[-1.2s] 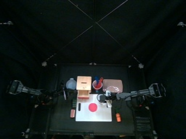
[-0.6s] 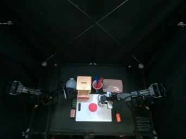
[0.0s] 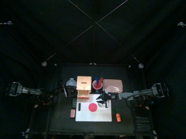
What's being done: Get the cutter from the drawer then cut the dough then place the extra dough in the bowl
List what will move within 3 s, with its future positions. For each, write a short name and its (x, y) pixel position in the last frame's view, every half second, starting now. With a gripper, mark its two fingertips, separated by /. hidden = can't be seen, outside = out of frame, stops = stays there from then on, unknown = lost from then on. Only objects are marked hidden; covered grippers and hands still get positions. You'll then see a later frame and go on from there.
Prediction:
left gripper: (76, 88)/(76, 90) (76, 84)/(77, 86) (77, 81)/(78, 82) (76, 79)/(77, 80) (78, 75)/(79, 77) (82, 74)/(83, 75) (85, 74)/(85, 75)
right gripper: (96, 99)/(96, 102) (93, 100)/(93, 103) (90, 101)/(90, 104) (88, 101)/(88, 104) (87, 101)/(87, 104) (85, 101)/(85, 104) (83, 101)/(83, 104)

